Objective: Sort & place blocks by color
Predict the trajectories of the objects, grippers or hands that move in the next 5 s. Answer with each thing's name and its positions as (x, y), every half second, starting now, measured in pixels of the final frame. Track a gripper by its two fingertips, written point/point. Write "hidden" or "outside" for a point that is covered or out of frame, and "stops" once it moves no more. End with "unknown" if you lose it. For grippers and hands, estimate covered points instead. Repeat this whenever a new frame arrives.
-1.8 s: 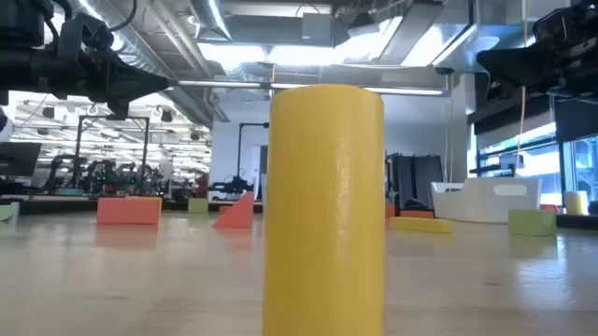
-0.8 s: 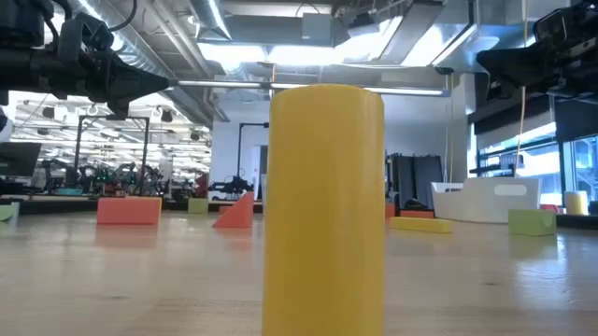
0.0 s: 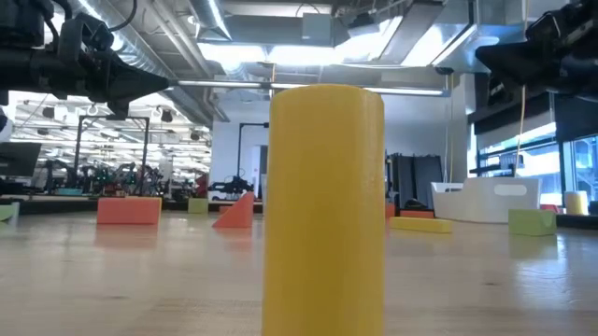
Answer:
robot's right gripper: (477, 51)/(476, 52) (486, 23)/(486, 23) (499, 68)/(499, 68) (511, 92)/(509, 95) (489, 98)/(486, 106) (461, 93)/(460, 103) (488, 111)/(484, 118) (502, 128)/(504, 137) (510, 160)/(515, 164) (513, 191)/(517, 190) (516, 208)/(520, 206)

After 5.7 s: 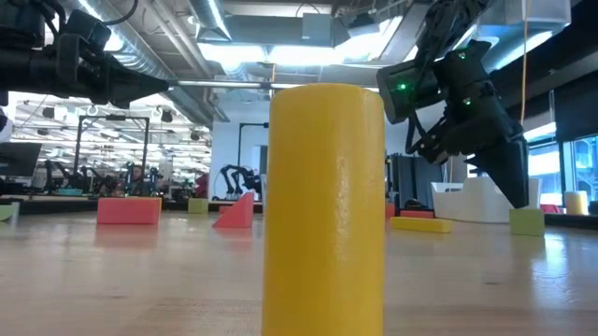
green block: (527, 222) (529, 222) (532, 222) (530, 223) (505, 210) (457, 164) (462, 143) (480, 177) hidden hidden hidden
robot's left gripper: (167, 85)/(167, 85) (167, 85)/(167, 85) (166, 94)/(166, 94) (165, 89)/(165, 89) (162, 84)/(162, 84) (176, 89)/(176, 89) (179, 98)/(179, 98) (177, 94)/(177, 94) (176, 94)/(176, 94) (176, 94)/(176, 94) (181, 86)/(181, 86)
robot's right gripper: (519, 208)/(522, 207) (524, 207)/(526, 206) (524, 210)/(525, 209) (532, 226)/(532, 225) (488, 218)/(488, 217) (452, 154)/(453, 153) (460, 141)/(462, 140) (470, 182)/(472, 181) (464, 188)/(472, 186) (426, 149)/(432, 150) (426, 97)/(427, 103)

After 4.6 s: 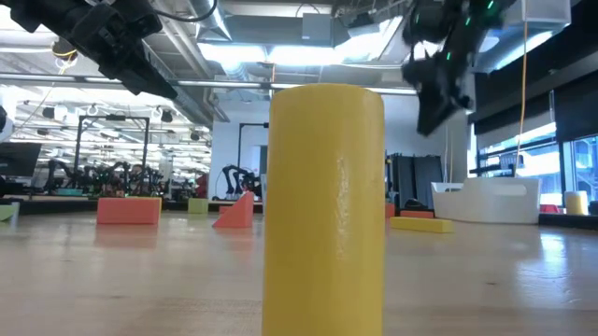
flat yellow rectangular block: (420, 225) (420, 225) (420, 225) (420, 225) (420, 225) (420, 224) (418, 222) (417, 220) (413, 212) (389, 176) hidden
robot's left gripper: (176, 94)/(176, 94) (181, 86)/(181, 86) (177, 75)/(177, 75) (182, 73)/(182, 73) stops
robot's right gripper: (417, 131)/(422, 134) (433, 92)/(433, 100) (449, 75)/(444, 86) (454, 113)/(449, 123) (444, 122)/(440, 131) (425, 179)/(430, 186) (418, 210)/(428, 211) (420, 233)/(429, 232) (424, 234)/(426, 233) (368, 164)/(370, 165) (331, 136)/(334, 137)

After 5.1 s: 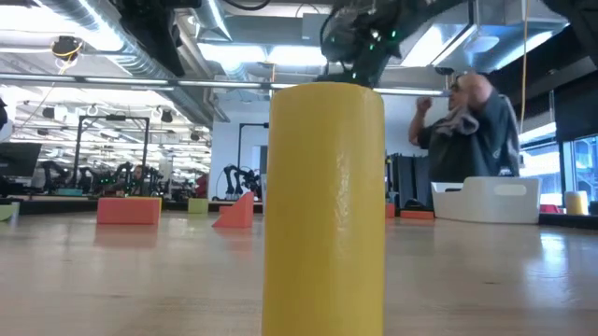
robot's left gripper: (184, 75)/(184, 75) (185, 75)/(185, 75) (185, 75)/(185, 75) (185, 75)/(185, 75) (185, 75)/(185, 75) (185, 75)/(185, 75) (185, 75)/(185, 75) (182, 74)/(182, 74) (170, 61)/(170, 61) (164, 54)/(164, 54) (168, 76)/(168, 76)
robot's right gripper: (327, 143)/(330, 144) (325, 177)/(327, 178) (324, 189)/(328, 191) (317, 178)/(321, 179) (318, 173)/(322, 174) (317, 172)/(321, 174) (319, 164)/(324, 167) (328, 101)/(329, 105) (341, 44)/(338, 52) (381, 28)/(376, 38) (384, 38)/(378, 47)

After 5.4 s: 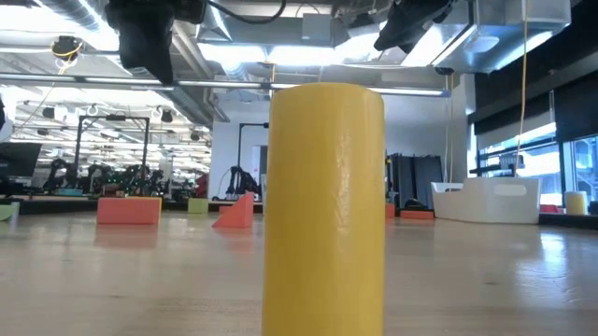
red rectangular block: (128, 211) (128, 211) (128, 211) (128, 211) (128, 211) (128, 211) (128, 211) (128, 211) (129, 200) (120, 146) hidden
robot's left gripper: (173, 82)/(173, 82) (185, 88)/(185, 88) (189, 93)/(193, 88) (164, 110)/(179, 92) (145, 152)/(149, 142) (143, 193)/(143, 189) (133, 222)/(132, 219) (136, 223)/(139, 224) (142, 215)/(144, 214) (134, 160)/(134, 154) outside
robot's right gripper: (382, 38)/(377, 48) (382, 38)/(377, 48) (382, 38)/(377, 48) (382, 38)/(377, 48) (382, 38)/(377, 47) (381, 37)/(376, 47) (381, 37)/(376, 47) (381, 37)/(376, 47) (381, 37)/(376, 47) (380, 37)/(375, 46) outside/(388, 4)

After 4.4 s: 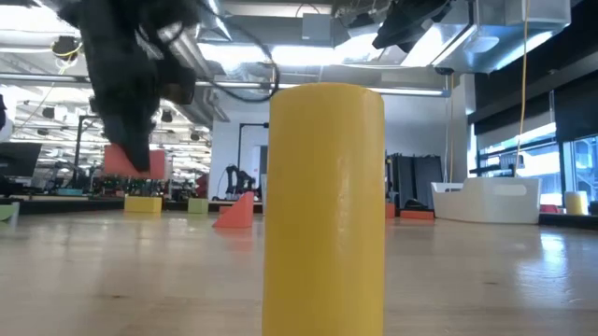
red rectangular block: (135, 162) (92, 113) hidden hidden hidden hidden hidden hidden hidden hidden hidden
robot's left gripper: (146, 175)/(146, 170) (23, 127)/(21, 118) outside outside outside outside (33, 73)/(30, 50) (118, 96)/(118, 83) stops
robot's right gripper: (381, 37)/(375, 46) outside/(385, 9) outside/(393, 12) outside/(391, 10) outside/(388, 7) outside/(382, 0) outside (366, 59)/(360, 66) (362, 66)/(358, 72) (354, 82)/(347, 91) (360, 175)/(347, 172)

